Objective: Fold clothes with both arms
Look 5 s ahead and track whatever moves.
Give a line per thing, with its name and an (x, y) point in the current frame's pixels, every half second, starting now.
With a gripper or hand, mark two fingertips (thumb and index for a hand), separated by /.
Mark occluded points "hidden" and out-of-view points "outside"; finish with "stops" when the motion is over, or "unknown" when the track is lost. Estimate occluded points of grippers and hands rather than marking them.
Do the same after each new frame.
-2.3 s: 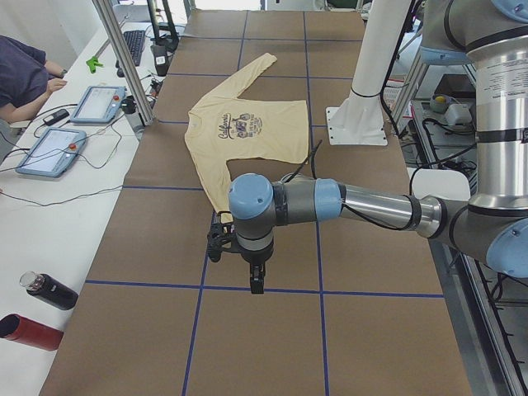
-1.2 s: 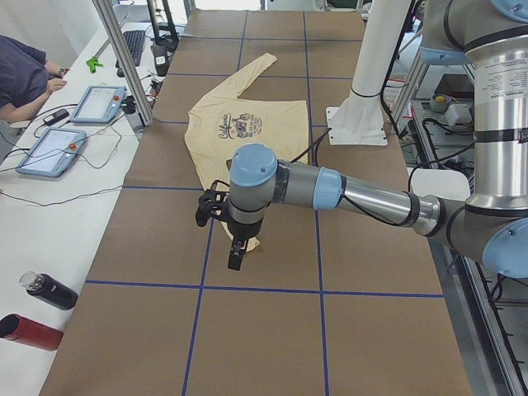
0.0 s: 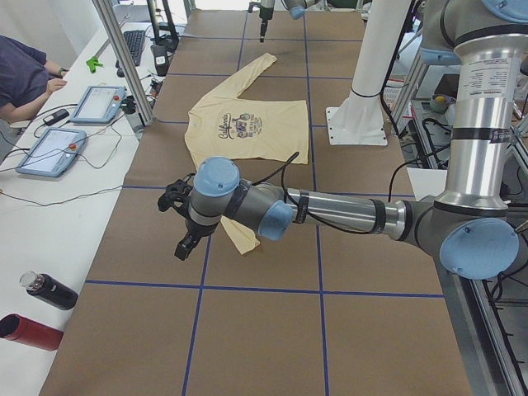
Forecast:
robot's right gripper: (261, 42)/(263, 36) (261, 54)/(263, 49) (262, 56)/(263, 51) (264, 56)/(265, 51) (265, 56)/(266, 52) (266, 57)/(267, 54) (266, 55)/(266, 55) (263, 48)/(263, 48) (248, 46)/(248, 46) (233, 56)/(233, 56) (219, 77)/(219, 77)

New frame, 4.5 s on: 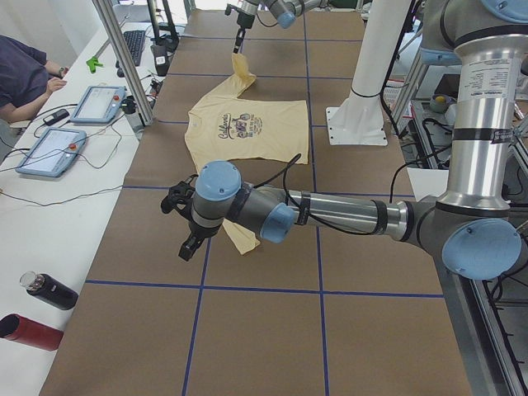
hand on the right: (64, 74)/(68, 69) (64, 74)/(70, 68) (64, 73)/(71, 68) (64, 73)/(71, 68) (64, 73)/(71, 68) (65, 73)/(71, 67) (65, 73)/(72, 66) (65, 73)/(73, 65) (65, 73)/(72, 66) (64, 72)/(71, 66) (57, 63)/(62, 56)
robot's left gripper: (189, 255)/(208, 231) (189, 255)/(208, 231) (189, 255)/(208, 231) (189, 257)/(208, 232) (189, 256)/(208, 232) (189, 256)/(208, 232) (188, 249)/(208, 226) (198, 230)/(217, 210) (214, 238)/(228, 217) (230, 246)/(242, 225) (239, 248)/(252, 229)
robot's right gripper: (233, 56)/(233, 56) (219, 77)/(219, 77) (210, 102)/(210, 102) (209, 116)/(209, 115) (213, 126)/(213, 126) (211, 130)/(214, 123) (210, 124)/(215, 113) (221, 100)/(225, 89) (231, 68)/(231, 58) (239, 45)/(237, 36) (243, 37)/(240, 28)

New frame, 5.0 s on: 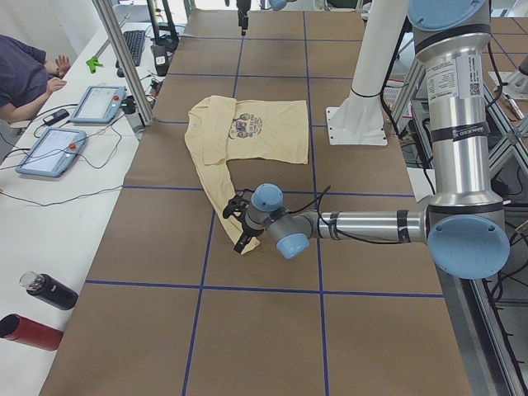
hand on the right: (57, 62)/(61, 55) (61, 68)/(66, 61) (64, 73)/(71, 66) stops
robot's left gripper: (239, 248)/(253, 230) (243, 249)/(256, 233) (246, 247)/(257, 234) (249, 244)/(254, 238) (250, 244)/(255, 238) (251, 245)/(257, 238) (254, 243)/(255, 241) (253, 233)/(253, 233) (236, 201)/(236, 201) (213, 152)/(213, 152) (205, 110)/(205, 110)
robot's right gripper: (243, 36)/(240, 28) (243, 36)/(240, 28) (243, 36)/(241, 28) (243, 37)/(241, 28) (243, 36)/(241, 28) (243, 36)/(240, 28) (243, 36)/(240, 28) (243, 36)/(240, 28) (245, 28)/(242, 20) (251, 15)/(247, 8) (253, 13)/(249, 6)

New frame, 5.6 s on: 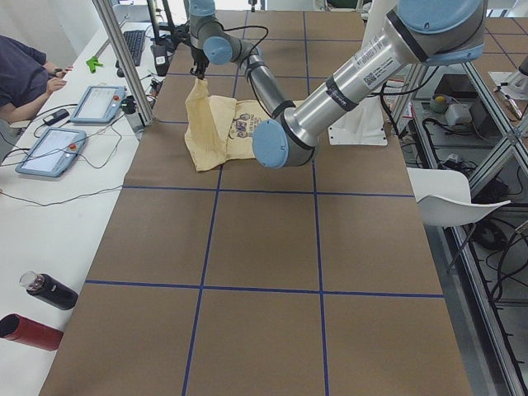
robot's left gripper: (201, 80)/(201, 80) (216, 77)/(216, 76) (225, 81)/(225, 80) (226, 80)/(225, 72) (229, 83)/(229, 68) (235, 99)/(239, 85) (247, 123)/(254, 108) (261, 145)/(269, 129) (275, 162)/(281, 145) (292, 168)/(293, 151) (297, 166)/(297, 151)
robot's right gripper: (253, 13)/(249, 6) (253, 13)/(249, 6) (253, 13)/(249, 6) (253, 13)/(249, 6) (252, 13)/(249, 6) (252, 18)/(251, 12) (259, 37)/(260, 30) (278, 60)/(279, 52) (290, 73)/(291, 65) stops

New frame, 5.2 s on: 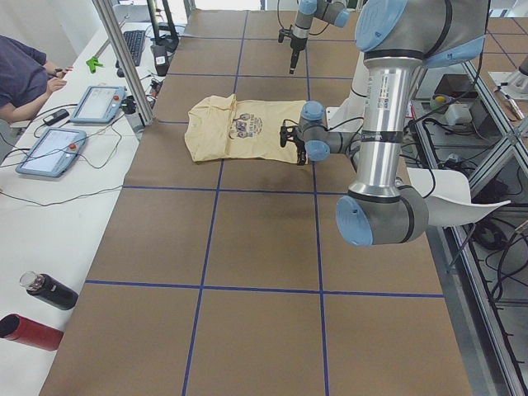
hand on the right: (65, 73)/(72, 68) (42, 56)/(45, 50) (19, 39)/(19, 31) (14, 36)/(13, 28) stops
robot's right gripper: (291, 74)/(292, 66) (291, 74)/(293, 66) (291, 74)/(293, 66) (292, 75)/(293, 66) (292, 75)/(293, 66) (292, 76)/(294, 68) (294, 90)/(296, 82) (299, 99)/(301, 91) (301, 100)/(302, 96) stops

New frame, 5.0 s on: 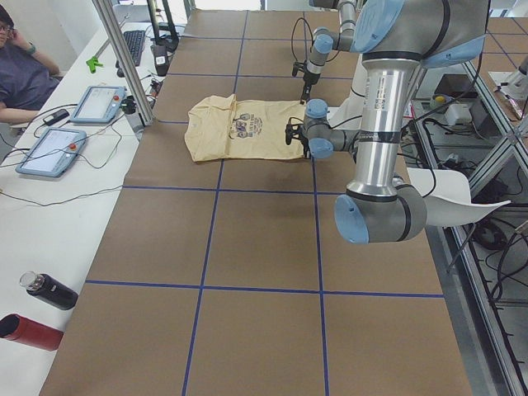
yellow long-sleeve printed shirt: (245, 130) (245, 129) (246, 129) (249, 127) (251, 125) (263, 125) (259, 126) (251, 126) stops
robot's left gripper: (305, 157)/(305, 156) (305, 156)/(305, 155) (305, 154)/(305, 154) (309, 146)/(309, 145) (325, 122)/(325, 122) (328, 118)/(328, 118) (302, 123)/(302, 123) (271, 113)/(271, 113) (247, 117)/(247, 117) (232, 137)/(232, 137) (227, 147)/(227, 147)
robot's right gripper: (301, 104)/(302, 100) (302, 104)/(302, 101) (302, 102)/(302, 102) (300, 93)/(300, 93) (314, 72)/(314, 72) (314, 70)/(314, 70) (291, 80)/(291, 80) (270, 75)/(270, 75) (249, 75)/(249, 75) (233, 86)/(233, 86) (230, 90)/(230, 90)

